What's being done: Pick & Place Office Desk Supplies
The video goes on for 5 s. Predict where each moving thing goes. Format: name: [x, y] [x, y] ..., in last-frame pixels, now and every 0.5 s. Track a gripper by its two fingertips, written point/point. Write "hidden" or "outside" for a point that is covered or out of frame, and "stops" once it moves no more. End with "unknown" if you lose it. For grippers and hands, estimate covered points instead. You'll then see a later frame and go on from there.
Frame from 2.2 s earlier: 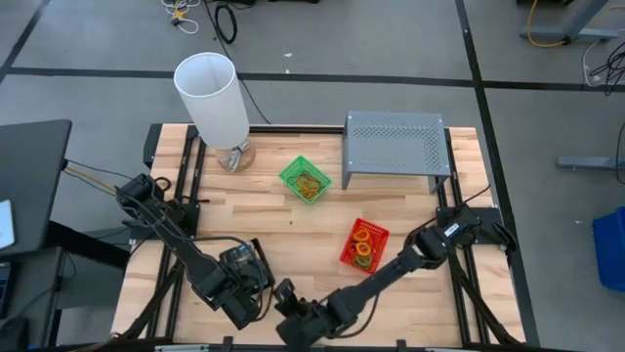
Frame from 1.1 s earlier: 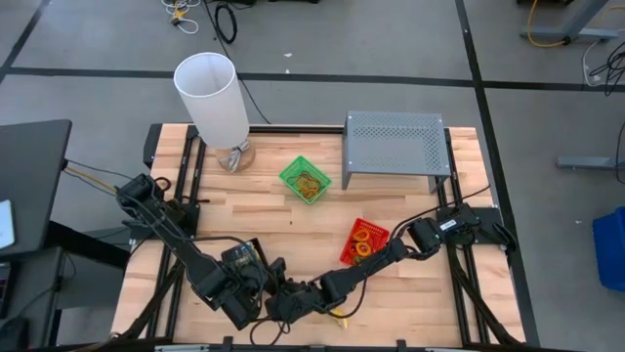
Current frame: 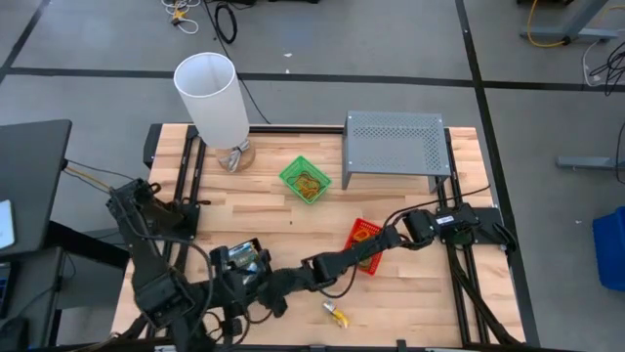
robot's left gripper: [257, 272]/[260, 291] [255, 273]/[259, 293] [255, 273]/[259, 293] [255, 273]/[259, 293] [255, 272]/[260, 292] [255, 288]/[257, 308] outside outside [366, 308]/[357, 320] [371, 272]/[363, 287] [336, 246]/[328, 264]
robot's right gripper: [246, 286]/[246, 286] [254, 293]/[254, 293] [251, 280]/[251, 280] [252, 277]/[252, 277] [253, 276]/[253, 276] [279, 312]/[278, 312] outside outside [360, 350]/[359, 350] [357, 349]/[356, 348] [350, 346]/[350, 345]

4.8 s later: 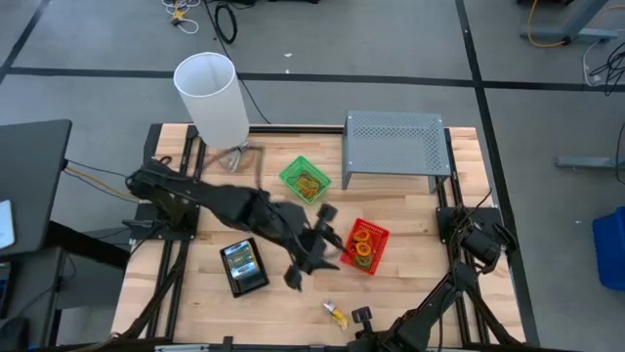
yellow glue tube: [336, 314] [336, 314] [336, 314] hidden hidden hidden hidden hidden hidden [302, 197] [304, 180]
robot's left gripper: [348, 252]/[340, 267] [299, 226]/[296, 243] [262, 242]/[256, 256] [260, 255]/[254, 268] [262, 251]/[257, 264] [263, 248]/[259, 261] [263, 248]/[259, 261] [263, 248]/[259, 261] [263, 248]/[259, 262] [260, 253]/[256, 267] [259, 244]/[257, 258]
robot's right gripper: [353, 346]/[352, 345] [348, 344]/[348, 343] [338, 334]/[338, 332] [340, 326]/[337, 309] [341, 321]/[339, 305] [330, 320]/[331, 304] [329, 311]/[330, 304] [311, 302]/[311, 298] [283, 260]/[283, 255] [300, 195]/[302, 192] [305, 179]/[306, 175]

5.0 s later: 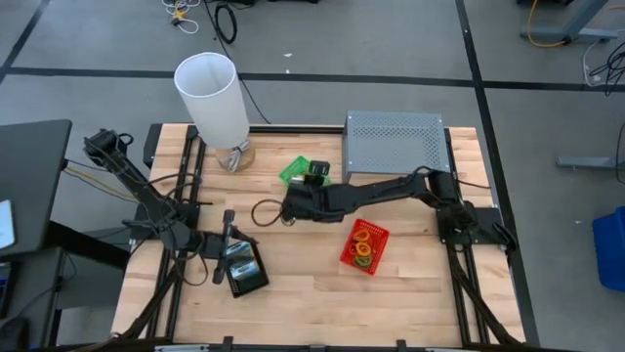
yellow glue tube: [304, 180] hidden hidden [270, 280] [250, 287] [249, 286] stops
robot's left gripper: [259, 244]/[257, 258] [258, 224]/[260, 237] [248, 241]/[248, 255] [213, 288]/[205, 302] stops
robot's right gripper: [305, 179]/[306, 175] [298, 185]/[298, 181] [294, 230]/[293, 226] [270, 280]/[268, 275] [249, 292]/[247, 287] [245, 291]/[243, 287] [246, 287]/[244, 282] [248, 291]/[243, 279] [281, 285]/[277, 272] [351, 275]/[349, 262] [354, 276]/[356, 263]

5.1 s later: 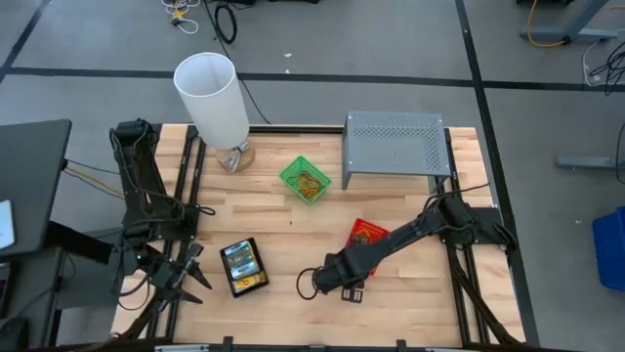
red basket with colored rings: [364, 246] [364, 245] [370, 239] [370, 214] [369, 173] [369, 150] [373, 145] [376, 141] stops
robot's right gripper: [355, 275]/[357, 263] [357, 269]/[358, 265] [367, 261]/[367, 260] [365, 240]/[365, 240] [365, 202]/[365, 202] [369, 176]/[369, 176] [375, 160]/[375, 160] [378, 158]/[378, 158] [367, 161]/[367, 161] [370, 161]/[370, 161] [371, 161]/[371, 158]

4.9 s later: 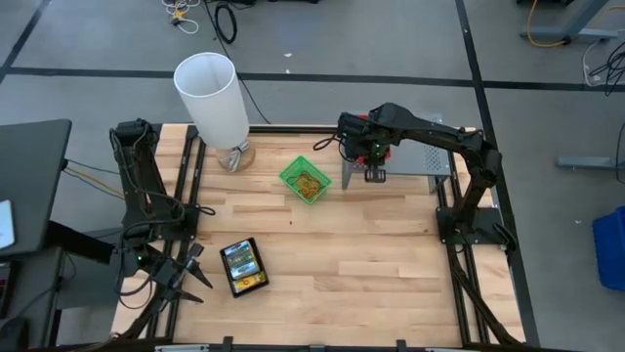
green basket with rubber bands: [305, 180] [305, 180] [305, 180] [305, 180] [305, 180] [305, 180] [308, 178] [312, 175] [314, 170] [320, 155] [324, 148]
robot's right gripper: [371, 161]/[371, 158] [371, 162]/[371, 154] [368, 167]/[368, 156] [350, 167]/[349, 155] [332, 198]/[327, 189] [320, 204]/[315, 195] [318, 199]/[313, 191] [317, 197]/[316, 196] [326, 191]/[326, 191] [324, 177]/[324, 177] [327, 174]/[327, 174]

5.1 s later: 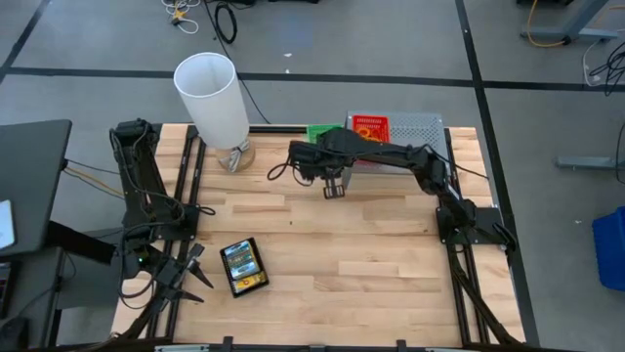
green basket with rubber bands: [325, 147] [330, 142] [334, 138] [332, 147] [326, 167] [320, 186] [313, 187] stops
robot's left gripper: [213, 289]/[204, 303] [213, 289]/[204, 303] [213, 289]/[204, 303] [212, 290]/[203, 304] [213, 289]/[204, 303] [224, 271]/[219, 286] [248, 263]/[245, 277] [261, 244]/[260, 257] [274, 215]/[275, 227] [293, 198]/[293, 210] [296, 203]/[295, 214]
robot's right gripper: [328, 171]/[328, 171] [331, 162]/[331, 162] [333, 158]/[333, 158] [328, 173]/[328, 173] [322, 197]/[322, 197] [322, 210]/[321, 209] [304, 208]/[302, 195] [298, 230]/[295, 216] [309, 259]/[306, 240] [337, 270]/[336, 251] [298, 330]/[288, 313]

